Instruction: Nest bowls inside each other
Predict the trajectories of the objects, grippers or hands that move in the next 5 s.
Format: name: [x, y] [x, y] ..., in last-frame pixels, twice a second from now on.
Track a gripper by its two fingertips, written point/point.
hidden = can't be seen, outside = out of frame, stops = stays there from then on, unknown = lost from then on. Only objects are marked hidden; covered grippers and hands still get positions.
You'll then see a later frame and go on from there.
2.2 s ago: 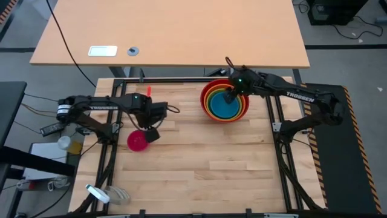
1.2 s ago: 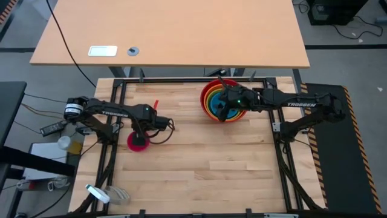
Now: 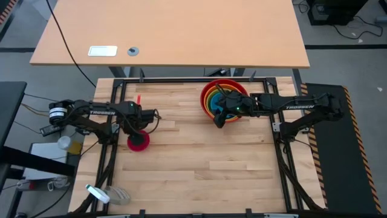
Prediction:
small pink bowl: [138, 140] [145, 141] [159, 130] [178, 108] [184, 99] [186, 94] [187, 94] [188, 96] [192, 102] [206, 99] [219, 100]
robot's left gripper: [129, 135]/[133, 140] [136, 138]/[136, 138] [153, 129]/[154, 129] [172, 105]/[172, 105] [178, 99]/[178, 99] [178, 96]/[178, 96] [177, 96]/[178, 96] [181, 98]/[183, 98] [180, 100]/[187, 100] [183, 98]/[190, 100] [185, 98]/[192, 100]
robot's right gripper: [210, 110]/[215, 104] [210, 110]/[215, 104] [210, 110]/[214, 104] [206, 106]/[211, 100] [200, 96]/[205, 90] [194, 97]/[199, 90] [193, 93]/[197, 89] [196, 91]/[197, 90] [199, 95]/[199, 94] [213, 92]/[214, 92] [228, 94]/[229, 94]

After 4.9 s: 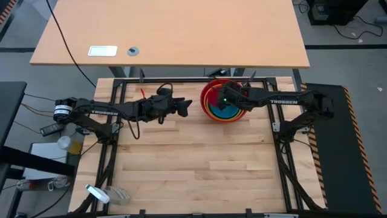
small pink bowl: [218, 97] [223, 105] stops
robot's left gripper: [185, 98]/[191, 100] [186, 98]/[193, 100] [186, 97]/[193, 100] [167, 95]/[171, 99] [150, 96]/[151, 97] [146, 98]/[146, 99] [150, 106]/[150, 106] [152, 109]/[152, 109] stops
robot's right gripper: [227, 91]/[227, 90] [231, 102]/[232, 102] [227, 104]/[231, 102] [236, 99]/[242, 96] [250, 100]/[251, 97] [250, 102]/[251, 100] [245, 105]/[245, 103] stops

